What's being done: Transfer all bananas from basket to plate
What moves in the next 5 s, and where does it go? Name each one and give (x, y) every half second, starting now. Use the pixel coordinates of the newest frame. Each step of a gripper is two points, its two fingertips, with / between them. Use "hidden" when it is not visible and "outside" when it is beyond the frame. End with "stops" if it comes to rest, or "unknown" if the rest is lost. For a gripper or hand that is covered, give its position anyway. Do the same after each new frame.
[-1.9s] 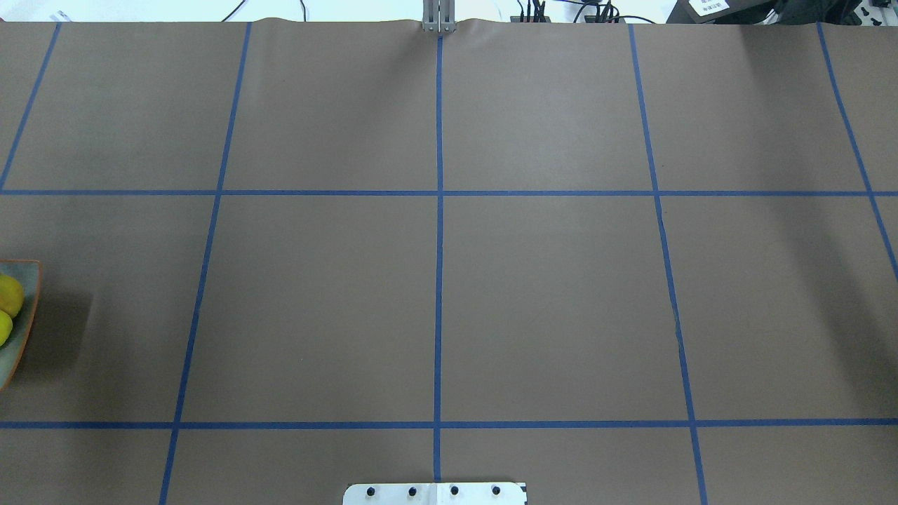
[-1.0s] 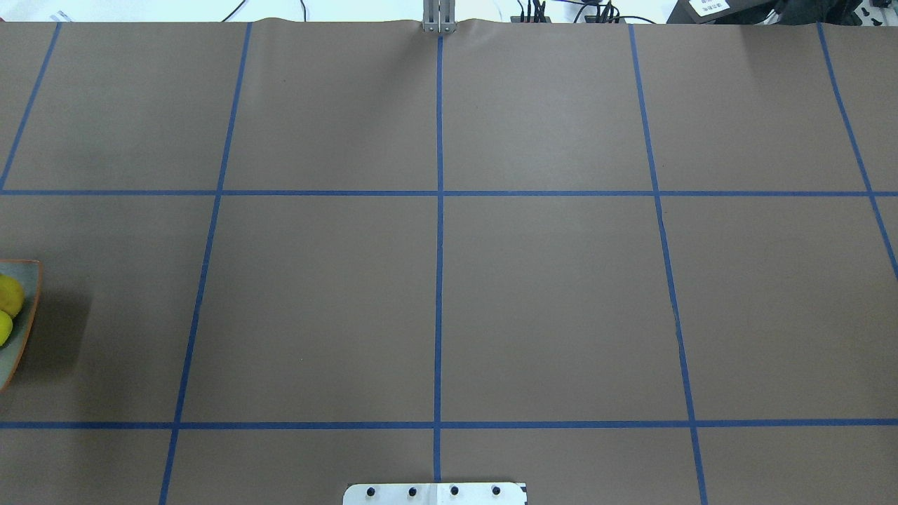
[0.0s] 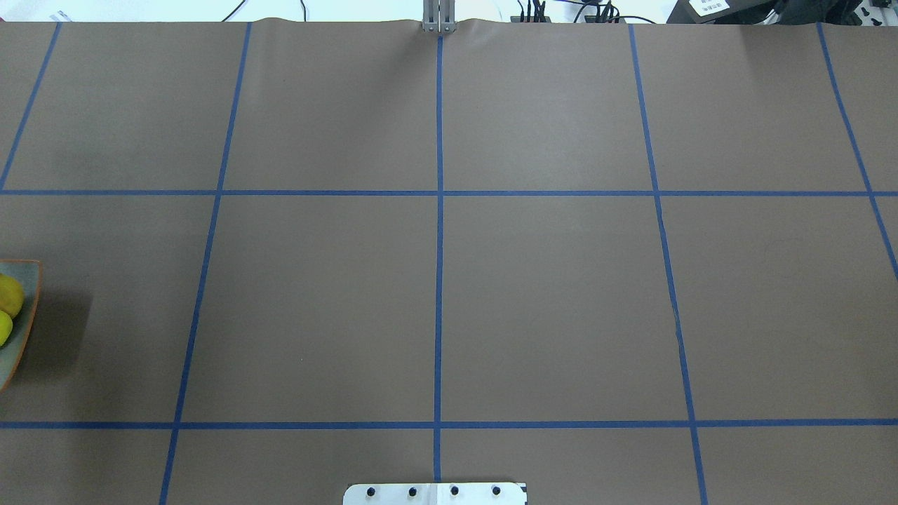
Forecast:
yellow banana: hidden hidden hidden hidden hidden hidden hidden (874, 43) (799, 61) (685, 87) (571, 113)
robot's left gripper: outside outside outside outside outside outside outside outside outside/(22, 117) (95, 126)/(141, 123) (240, 144)/(286, 134)
robot's right gripper: outside outside outside outside outside outside outside outside (788, 53)/(813, 59) (660, 66)/(686, 74) (543, 95)/(569, 104)

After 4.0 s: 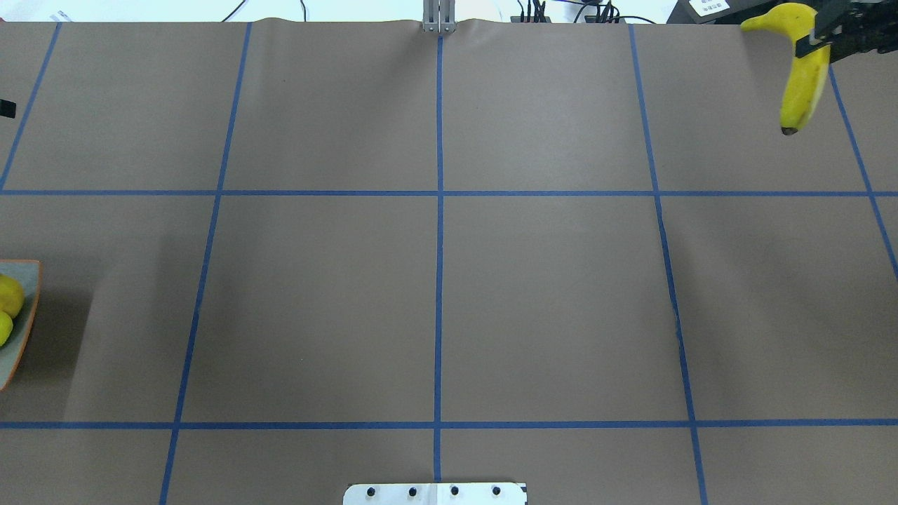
yellow banana: (803, 60) (689, 86) (575, 112) (477, 138) (436, 155) (405, 159) (393, 162) (391, 165) (391, 168) (311, 184) (188, 214)
robot's left gripper: outside/(19, 117) (91, 126)/(137, 123) (235, 143)/(280, 134) (317, 165)/(360, 159) (350, 198)/(391, 198) (359, 206)/(400, 206) (369, 213)/(407, 212) (385, 215)/(402, 215) (384, 215)/(400, 215) (335, 234)/(350, 234) (183, 258)/(194, 263)
robot's right gripper: (792, 53)/(818, 59) (664, 65)/(690, 73) (546, 94)/(573, 103) (469, 120)/(497, 131) (431, 136)/(460, 148) (397, 142)/(427, 155) (384, 146)/(415, 159) (381, 148)/(412, 161) (374, 141)/(419, 158) (421, 100)/(486, 124) (534, 86)/(592, 98)

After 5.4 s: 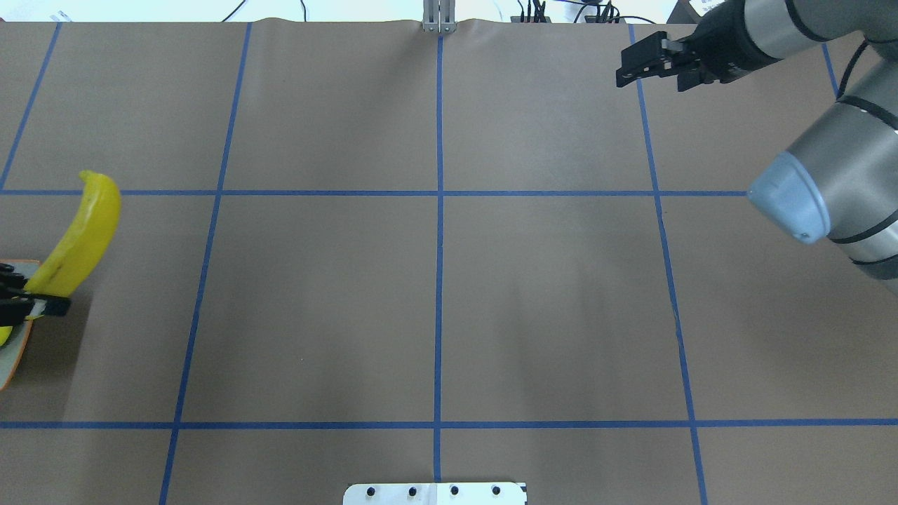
yellow banana: (79, 245) (11, 267) hidden hidden hidden (1, 346) stops
robot's left gripper: (64, 296)/(71, 309) outside outside outside outside outside outside outside outside outside outside
robot's right gripper: (619, 82)/(674, 86) (742, 90)/(795, 84) (845, 99)/(897, 86) (895, 99)/outside outside outside outside outside outside outside outside

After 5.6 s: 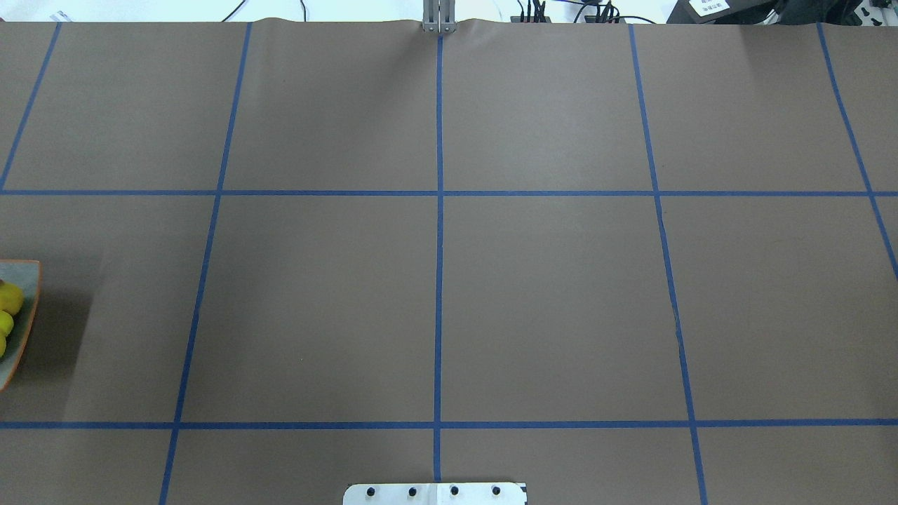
yellow banana: hidden hidden hidden hidden hidden hidden hidden (856, 139) (724, 140) (580, 144) (486, 158)
robot's left gripper: outside outside outside outside outside outside outside (7, 144)/(41, 151) (176, 151)/(209, 148) (322, 165)/(363, 155) (368, 185)/(413, 174)
robot's right gripper: outside outside outside outside outside outside outside (856, 121)/(879, 120) (700, 111)/(722, 117) (564, 107)/(586, 120) (477, 122)/(503, 139)

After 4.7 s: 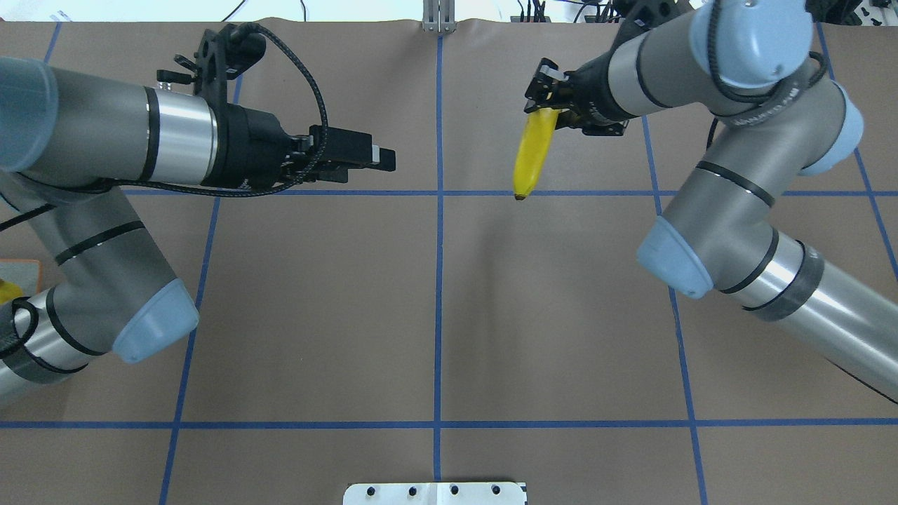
yellow banana: (535, 146) (462, 164) (430, 171) (415, 174) (408, 176) (403, 174) (337, 187) (190, 209) (66, 232) (3, 244) hidden
robot's left gripper: (348, 173)/(391, 161) (371, 188)/(416, 177) (380, 195)/(425, 185) (386, 202)/(430, 193) (404, 203)/(427, 199) (403, 205)/(425, 201) (350, 232)/(370, 229) (175, 246)/(192, 245) outside/(14, 280) outside outside
robot's right gripper: (528, 110)/(551, 125) (458, 126)/(486, 144) (428, 129)/(456, 149) (408, 131)/(438, 151) (402, 130)/(433, 150) (391, 113)/(447, 146) (451, 90)/(517, 123) (551, 85)/(613, 106) (652, 69)/(715, 83) (810, 39)/(870, 47) (857, 31)/outside

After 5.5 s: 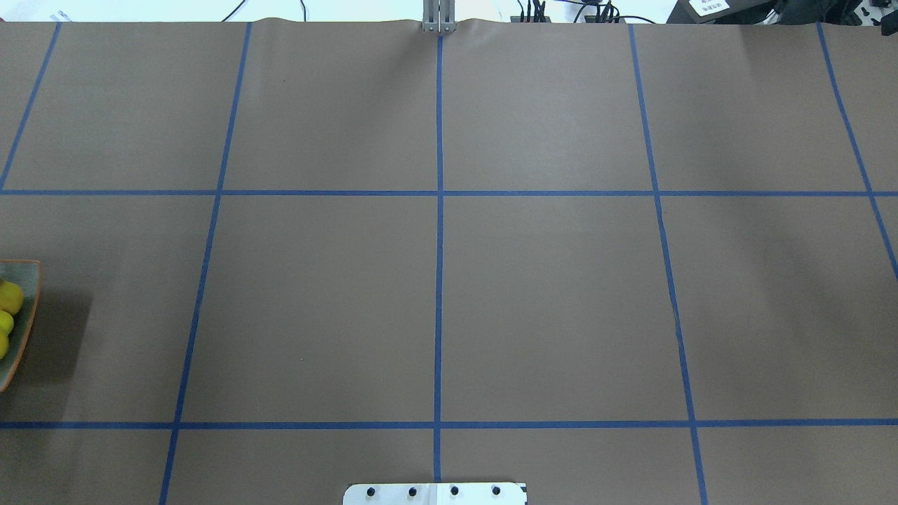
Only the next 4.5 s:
robot's right gripper: (878, 32)/outside (882, 32)/outside outside outside outside outside outside outside stops

